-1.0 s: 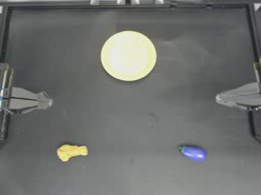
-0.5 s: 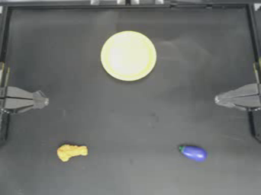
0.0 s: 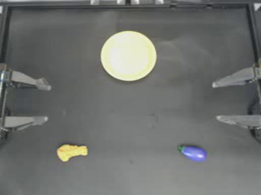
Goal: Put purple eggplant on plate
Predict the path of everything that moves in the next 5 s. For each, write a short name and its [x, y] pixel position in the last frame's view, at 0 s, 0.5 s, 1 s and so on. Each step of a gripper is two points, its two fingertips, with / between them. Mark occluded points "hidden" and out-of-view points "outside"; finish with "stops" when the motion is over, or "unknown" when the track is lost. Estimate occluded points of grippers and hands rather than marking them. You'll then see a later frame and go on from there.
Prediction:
purple eggplant: [193, 153] [193, 153] [193, 153] [193, 153] [193, 153] [193, 153] [193, 153] [191, 151] [183, 137] [171, 98] [157, 75]
robot's left gripper: [50, 88]/[45, 126] [54, 86]/[50, 123] [55, 84]/[52, 120] [56, 83]/[54, 118] [56, 83]/[54, 118] [56, 83]/[54, 118] [56, 83]/[54, 118] [56, 83]/[54, 118] [57, 83]/[54, 119] stops
robot's right gripper: [220, 124]/[214, 85] [218, 125]/[213, 89] [209, 140]/[208, 106] [204, 157]/[205, 124] [197, 163]/[200, 134] [193, 167]/[196, 139] [190, 169]/[194, 142] [194, 165]/[197, 142] [182, 151]/[185, 127] [176, 114]/[179, 90] [158, 80]/[162, 56]

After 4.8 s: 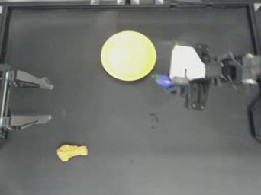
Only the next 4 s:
purple eggplant: [164, 81] [149, 69] [135, 57] [126, 51] [125, 51] [124, 52] [124, 51] [125, 50] [127, 49]
robot's right gripper: [169, 94]/[172, 70] [146, 70]/[149, 47] [134, 58]/[136, 38] [128, 58]/[130, 39] [128, 60]/[129, 41] [127, 61]/[129, 38] [127, 54]/[129, 30] [132, 54]/[134, 27] [140, 76]/[141, 47]

